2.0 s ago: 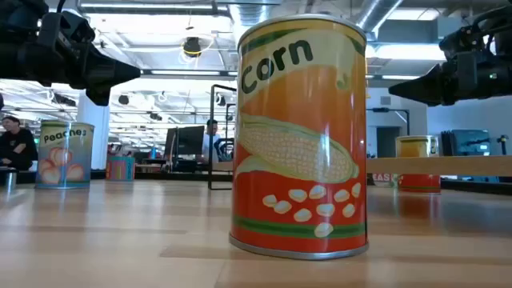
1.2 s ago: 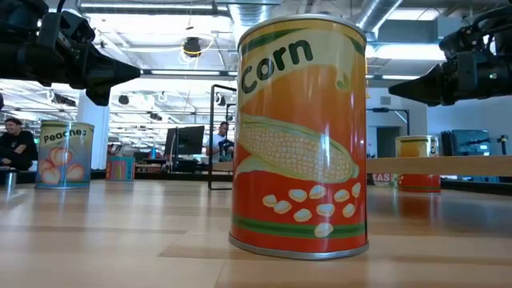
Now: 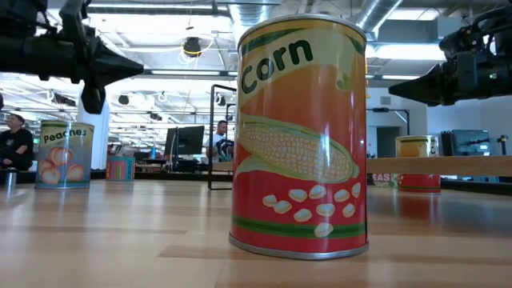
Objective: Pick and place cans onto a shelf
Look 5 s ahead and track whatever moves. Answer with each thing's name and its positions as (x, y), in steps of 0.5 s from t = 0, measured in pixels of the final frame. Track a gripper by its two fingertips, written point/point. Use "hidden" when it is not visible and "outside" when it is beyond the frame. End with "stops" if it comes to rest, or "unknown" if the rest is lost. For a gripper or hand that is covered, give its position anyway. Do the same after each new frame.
peaches can: (65, 155) (65, 155) (65, 155) (60, 155) (62, 154) (76, 148) (158, 62) hidden hidden hidden hidden
robot's left gripper: (143, 69)/(143, 69) (154, 69)/(154, 69) (108, 92)/(108, 91) (75, 123)/(84, 126) (74, 130)/(76, 133) (85, 115)/(85, 115) (150, 22)/(150, 22) (275, 29)/(275, 29) (311, 74)/(311, 74) (328, 93)/(328, 93) (332, 94)/(332, 94)

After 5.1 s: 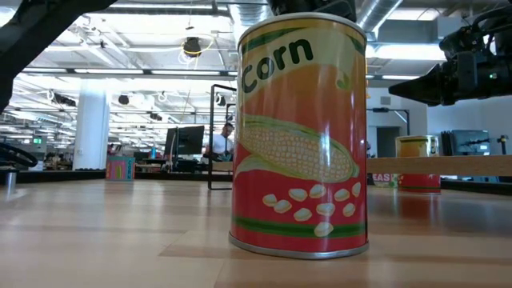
robot's left gripper: (332, 93)/(332, 93) (333, 93)/(334, 92) (332, 93)/(334, 92) (330, 40)/(330, 39) (342, 19)/(342, 19) outside outside (203, 27)/(203, 27) (188, 24)/(188, 24) (182, 26)/(182, 26) (182, 29)/(182, 29)
robot's right gripper: (390, 92)/(390, 93) (390, 92)/(390, 92) (390, 92)/(390, 93) (390, 92)/(390, 92) (390, 92)/(389, 93) (389, 88)/(389, 89) (392, 61)/(392, 65) (392, 87)/(392, 87) (374, 117)/(376, 118) (377, 152)/(390, 152) (378, 167)/(384, 166)

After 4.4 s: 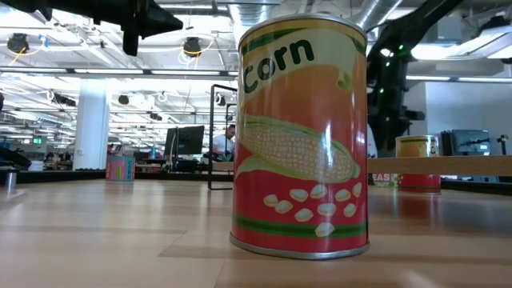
small peas can: (384, 173) (383, 167) (381, 160) (362, 130) hidden hidden hidden hidden hidden hidden hidden
robot's left gripper: (183, 26)/(183, 26) (182, 29)/(182, 29) (182, 29)/(182, 29) (181, 34)/(181, 34) stops
robot's right gripper: (378, 148)/(390, 148) (377, 165)/(385, 165) (378, 155)/(378, 155) (355, 110)/(355, 110) (317, 110)/(317, 110) (308, 122)/(308, 122) (306, 122)/(306, 122) (300, 132)/(302, 132) (296, 129)/(302, 132) (316, 108)/(316, 108) (317, 129)/(318, 129)

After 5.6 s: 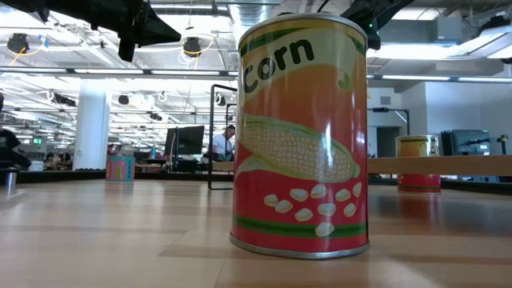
red and yellow corn can: (418, 165) (418, 165) (418, 165) (418, 165) (418, 165) (418, 165) (415, 165) (415, 148) (423, 124) (418, 118) (402, 122)
robot's left gripper: (180, 38)/(180, 38) (180, 38)/(180, 38) (181, 38)/(181, 38) (181, 39)/(181, 39) (180, 41)/(180, 41) (177, 48)/(177, 48) (175, 52)/(175, 52) (172, 61)/(172, 61) (169, 68)/(169, 68) stops
robot's right gripper: (319, 132)/(319, 132) (318, 130)/(318, 131) (328, 80)/(328, 80) (344, 50)/(344, 50) (418, 95)/(419, 100) (423, 126)/(420, 126) (416, 147)/(412, 145) (423, 127)/(423, 127) (426, 78)/(426, 78) (411, 88)/(411, 88) (404, 60)/(397, 66)

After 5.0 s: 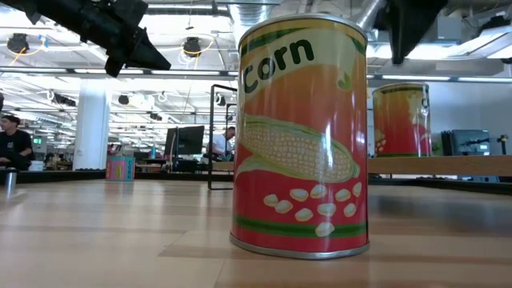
pink and teal corn can: (120, 169) (120, 169) (120, 169) (120, 169) (121, 168) (125, 163) (138, 142) (187, 125) (236, 102) hidden (370, 131)
robot's left gripper: (170, 68)/(170, 68) (166, 73)/(166, 73) (149, 117)/(149, 117) (127, 148)/(135, 149) (120, 162)/(124, 165) (135, 153)/(135, 153) (138, 120)/(138, 120) (184, 102)/(184, 102) (287, 75)/(287, 75) (361, 91)/(363, 90) (345, 81)/(354, 72)
robot's right gripper: (404, 60)/(397, 66) outside (389, 15)/(389, 16) (388, 14)/(388, 14) (369, 29)/(369, 30) (375, 20)/(375, 21) (377, 17)/(377, 18) (363, 8)/(363, 9) outside outside outside

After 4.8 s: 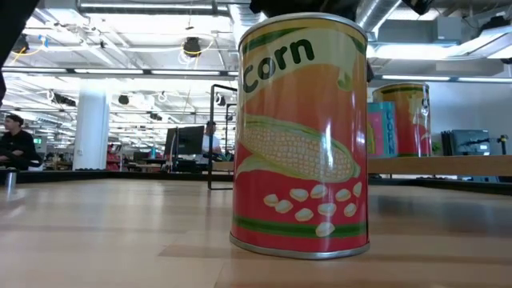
pink and teal corn can: (364, 131) (375, 131) (375, 131) (375, 131) (375, 131) (394, 124) (432, 117) (476, 117) (495, 125) (505, 131) (506, 132)
robot's left gripper: (360, 87)/(369, 79) (311, 18)/(312, 17) outside outside outside outside (147, 5)/(147, 5) stops
robot's right gripper: outside outside outside (382, 29)/(378, 51) (367, 99)/(370, 104) (367, 113)/(368, 115) (437, 72)/(436, 72) (467, 86)/(467, 86) (482, 106)/(482, 106) (489, 106)/(493, 109) (486, 67)/(490, 74)

